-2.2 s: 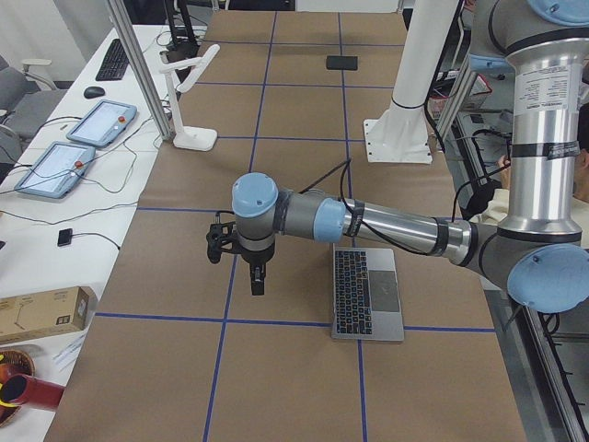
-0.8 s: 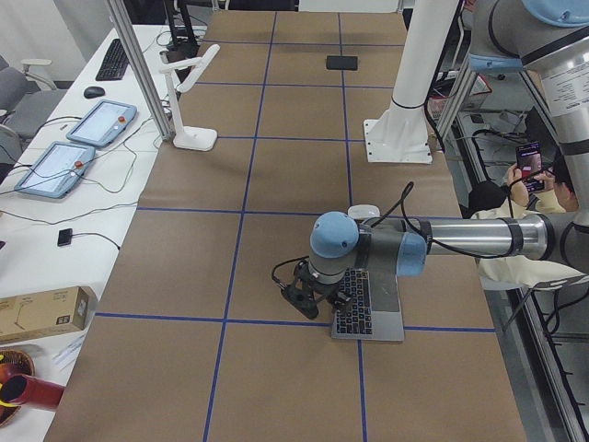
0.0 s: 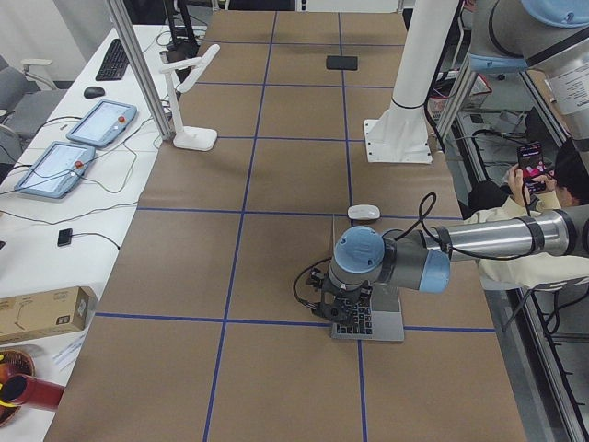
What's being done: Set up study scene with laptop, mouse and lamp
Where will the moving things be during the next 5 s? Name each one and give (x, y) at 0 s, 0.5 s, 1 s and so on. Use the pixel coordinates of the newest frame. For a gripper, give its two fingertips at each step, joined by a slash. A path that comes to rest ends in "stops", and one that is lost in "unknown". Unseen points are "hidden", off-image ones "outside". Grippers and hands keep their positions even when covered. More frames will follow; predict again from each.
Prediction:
grey laptop: (365, 289) (365, 289) (365, 289) (359, 289) (347, 282) (333, 272) (315, 239) (296, 202) (280, 167) (272, 152) (258, 147)
robot's left gripper: (351, 302)/(318, 290) (345, 286)/(313, 277) (347, 282)/(316, 273) (326, 274)/(317, 272) (318, 266)/(316, 265) (305, 237)/(303, 237) (272, 194)/(270, 194) (264, 152)/(262, 152) (255, 127)/(254, 127) (247, 112)/(246, 112) (237, 106)/(236, 105)

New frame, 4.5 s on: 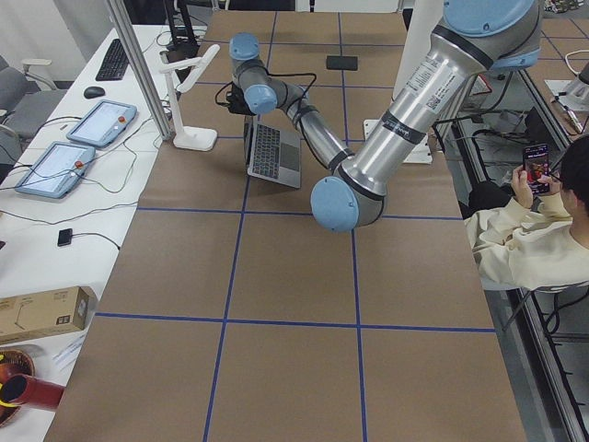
grey laptop: (272, 152) (259, 148) (247, 144) stops
robot's left gripper: (248, 113)/(246, 113) (237, 106)/(236, 105) (229, 113)/(228, 113) (228, 116)/(227, 115) (237, 122)/(228, 117) (255, 132)/(236, 116) (265, 168)/(252, 147) (269, 202)/(266, 177) (275, 213)/(278, 186) (279, 219)/(285, 192) (283, 223)/(289, 196)
robot's right gripper: (313, 12)/(313, 6) (315, 13)/(315, 6) (316, 13)/(317, 7) (317, 14)/(317, 7) (317, 14)/(317, 7) (315, 13)/(315, 7) (313, 18)/(313, 12) (318, 27)/(320, 23) (327, 41)/(329, 38) (334, 50)/(335, 47) (337, 56)/(338, 53)

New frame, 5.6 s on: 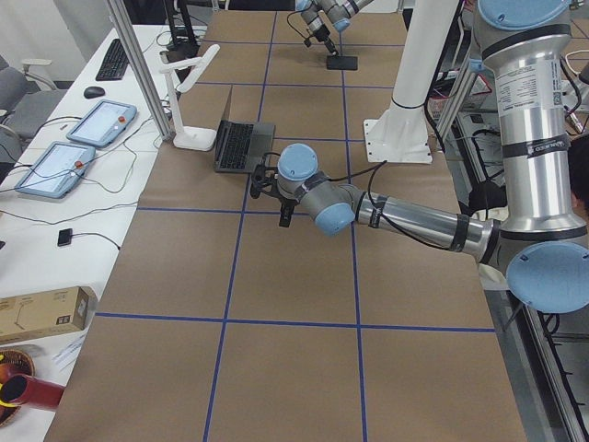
black mouse pad: (341, 63) (342, 63) (343, 64) (342, 65) (334, 65) (308, 63) (290, 63) (273, 63) (268, 74) (271, 92) (272, 105)
robot's left gripper: (285, 220)/(291, 193) (286, 219)/(292, 192) (286, 219)/(292, 191) (286, 219)/(292, 191) (287, 222)/(294, 194) (283, 239)/(291, 211) (275, 252)/(285, 224) (269, 262)/(281, 233) (269, 263)/(280, 234) (271, 266)/(282, 236) (273, 269)/(283, 239)
robot's right gripper: (338, 59)/(338, 56) (336, 60)/(336, 57) (336, 61)/(336, 59) (336, 61)/(336, 61) (330, 58)/(330, 58) (303, 53)/(303, 53) (283, 53)/(283, 53) (269, 53)/(269, 53) (267, 51)/(267, 50) (266, 53)/(267, 50) (265, 57)/(267, 45)

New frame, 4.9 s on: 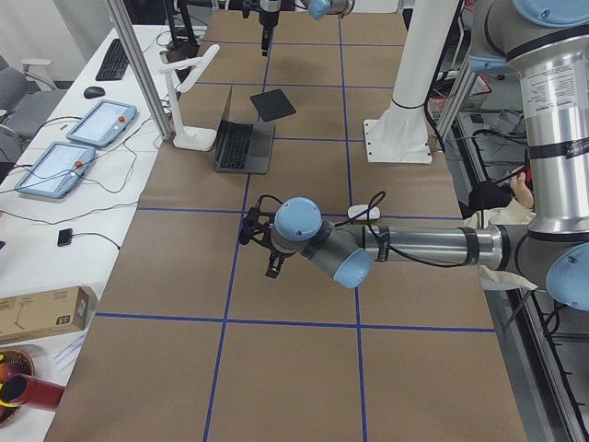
white computer mouse: (364, 213) hidden hidden hidden hidden (364, 213) (364, 213) (364, 213) (364, 213) (362, 208) (360, 200)
robot's left gripper: (272, 268)/(283, 238) (274, 274)/(278, 242) (284, 268)/(282, 238) (311, 245)/(306, 218) (331, 229)/(326, 205) (349, 225)/(344, 204) (362, 223)/(357, 203) (369, 221)/(365, 202) (370, 222)/(366, 204) (368, 222)/(365, 208) (366, 216)/(364, 204)
robot's right gripper: (265, 56)/(267, 47) (268, 59)/(270, 46) (280, 62)/(278, 49) (289, 61)/(287, 47) (296, 57)/(292, 44) (295, 47)/(290, 35) (293, 40)/(286, 28) (292, 35)/(284, 24) stops

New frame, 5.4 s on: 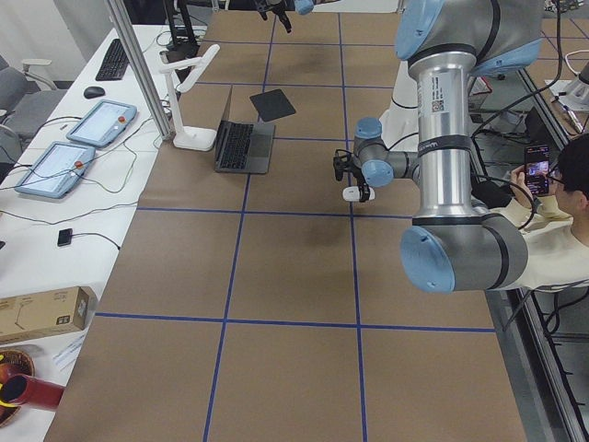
white computer mouse: (358, 193) (335, 166) (311, 139) (296, 119) (289, 108) (284, 104) (280, 100) (281, 104) (283, 109) stops
robot's left gripper: (357, 194)/(355, 182) (325, 156)/(324, 144) (309, 140)/(308, 129) (298, 125)/(297, 114) (287, 113)/(287, 103) (277, 104)/(277, 94) (279, 107)/(279, 97) (287, 112)/(288, 103) (287, 112)/(288, 98) (282, 104)/(283, 89) (276, 105)/(278, 90)

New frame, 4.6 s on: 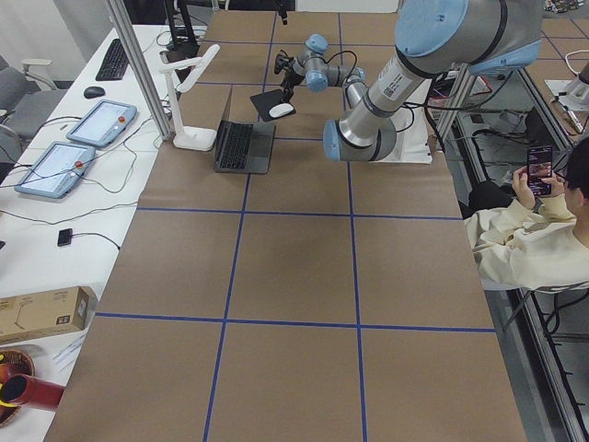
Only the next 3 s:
robot's left gripper: (281, 103)/(282, 88) (272, 109)/(274, 94) (249, 134)/(253, 118) (228, 174)/(235, 157) (211, 224)/(221, 202) (194, 281)/(208, 254) (185, 342)/(201, 307)
robot's right gripper: (286, 24)/(282, 16) (285, 23)/(281, 14) (285, 21)/(281, 13) (283, 20)/(282, 10) (275, 18)/(275, 8) (268, 19)/(268, 9) (272, 14)/(271, 5)

